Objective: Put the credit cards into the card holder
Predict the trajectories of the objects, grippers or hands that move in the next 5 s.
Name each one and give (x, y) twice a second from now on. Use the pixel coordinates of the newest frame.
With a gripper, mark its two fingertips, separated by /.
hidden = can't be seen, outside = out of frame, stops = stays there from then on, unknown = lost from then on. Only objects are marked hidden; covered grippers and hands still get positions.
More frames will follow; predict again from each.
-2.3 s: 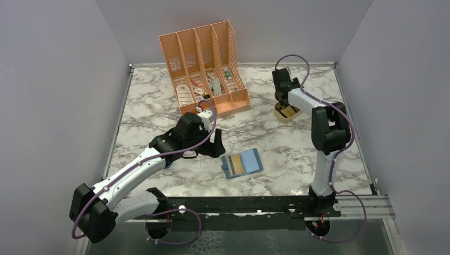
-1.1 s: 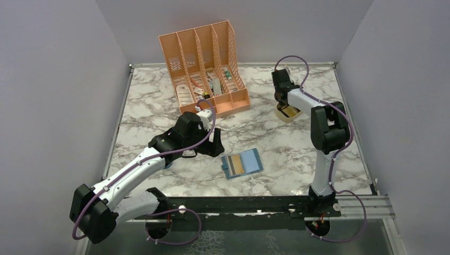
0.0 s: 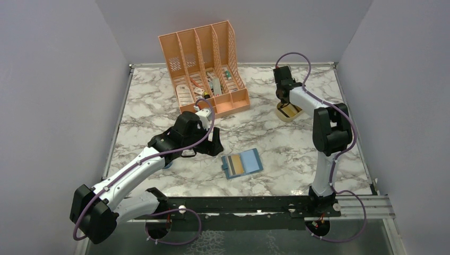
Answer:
robot's left gripper: (209, 144)/(223, 148) (208, 144)/(223, 149) (208, 144)/(223, 149) (208, 144)/(223, 149) (208, 144)/(223, 149) (209, 144)/(223, 149) (217, 145)/(229, 147) (218, 146)/(230, 148) (217, 148)/(229, 150) stops
robot's right gripper: (299, 98)/(300, 97) (294, 99)/(302, 96) (295, 101)/(301, 98) (297, 99)/(300, 97) (298, 98)/(300, 97) (295, 95)/(295, 95) (292, 95)/(293, 95) (291, 101)/(291, 100) (295, 100)/(296, 100) (293, 102)/(301, 99) (298, 101)/(304, 98)

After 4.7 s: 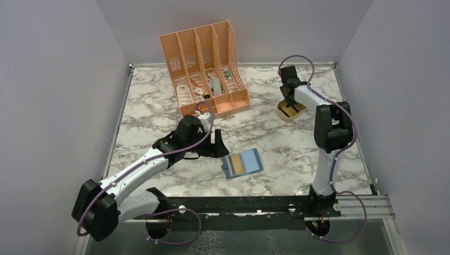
gold credit card with black stripe: (292, 108) (292, 108) (293, 108) (293, 108) (294, 107) (294, 106) (293, 106) (293, 106) (286, 108) (270, 113) (248, 131)
robot's left gripper: (216, 150)/(228, 152) (216, 151)/(228, 153) (216, 151)/(228, 153) (216, 151)/(228, 153) (215, 151)/(228, 154) (215, 151)/(228, 154) (215, 151)/(228, 153) (215, 151)/(228, 154) (220, 151)/(232, 152) (226, 145)/(236, 145) (233, 138)/(238, 137)
robot's right gripper: (296, 103)/(304, 99) (299, 100)/(304, 98) (301, 99)/(303, 98) (301, 97)/(303, 96) (300, 94)/(301, 94) (298, 94)/(300, 93) (298, 95)/(300, 95) (298, 96)/(298, 96) (298, 97)/(299, 97) (275, 109)/(276, 109) (252, 131)/(253, 131)

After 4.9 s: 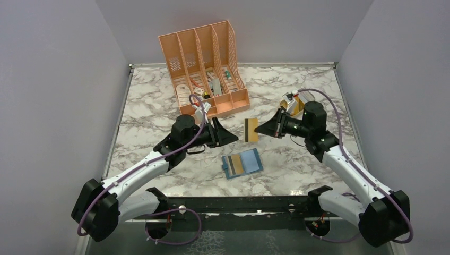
gold credit card with black stripe: (251, 130) (243, 133) (241, 136) (235, 146) (218, 161) (215, 160) (215, 159) (215, 159) (217, 163) (217, 166) (218, 166)
robot's left gripper: (233, 138)/(238, 137) (236, 135)/(237, 134) (235, 137)/(235, 137) (233, 142)/(233, 142) (229, 151)/(229, 151) (216, 153)/(220, 151) (204, 158)/(208, 156) (206, 159)/(207, 159) (210, 160)/(211, 160) stops
robot's right gripper: (255, 129)/(256, 129) (247, 133)/(247, 133) (245, 135)/(245, 135) (244, 140)/(245, 141) (249, 145)/(253, 146) (242, 155)/(246, 156) (225, 148)/(230, 148) (223, 150)/(228, 150) (219, 153)/(224, 153) (217, 155)/(221, 156) (219, 156)/(220, 156)

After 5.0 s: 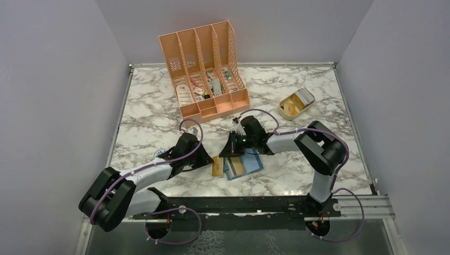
gold credit card with black stripe: (218, 166) (222, 159) (226, 160) (225, 163) (229, 164) (234, 165) (238, 166) stops
robot's left gripper: (211, 161)/(213, 160) (214, 153)/(222, 151) (223, 151)/(223, 151) (223, 156)/(223, 156) (229, 158)/(229, 158) (236, 157)/(236, 157) stops
robot's right gripper: (219, 156)/(220, 156) (223, 147)/(224, 147) (227, 146)/(228, 146) (239, 143)/(245, 142) (252, 152)/(259, 151) (259, 161)/(263, 161) (259, 164)/(261, 164) (259, 165)/(261, 165) (255, 160)/(258, 160) (255, 165)/(258, 166) (256, 166)/(258, 166)

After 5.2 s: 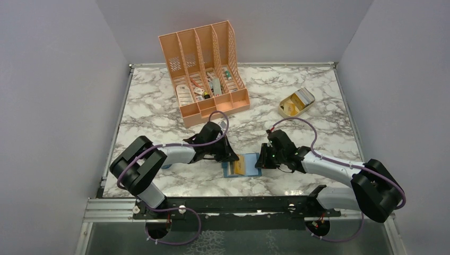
blue card holder: (242, 165) (242, 165) (242, 165) (241, 165) (241, 165) (241, 165) (241, 166) (241, 166) (240, 166) (236, 166) (232, 166)

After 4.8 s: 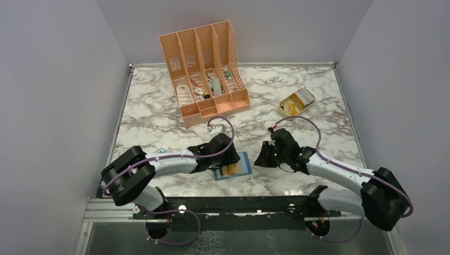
robot's left gripper: (230, 159)/(239, 158) (234, 159)/(242, 157) (229, 154)/(241, 153) (230, 158)/(241, 157) (231, 160)/(242, 159) (234, 163)/(244, 161) (236, 164)/(245, 162) (232, 159)/(244, 159) (208, 160)/(220, 158) (211, 167)/(222, 166) (220, 166)/(227, 166)
robot's right gripper: (255, 163)/(257, 163) (249, 169)/(252, 169) (249, 169)/(251, 170) (249, 170)/(251, 171) (249, 171)/(251, 171) (248, 170)/(250, 170) (248, 167)/(251, 168) (249, 165)/(253, 166) (247, 165)/(253, 167) (246, 165)/(253, 167) (247, 161)/(252, 162)

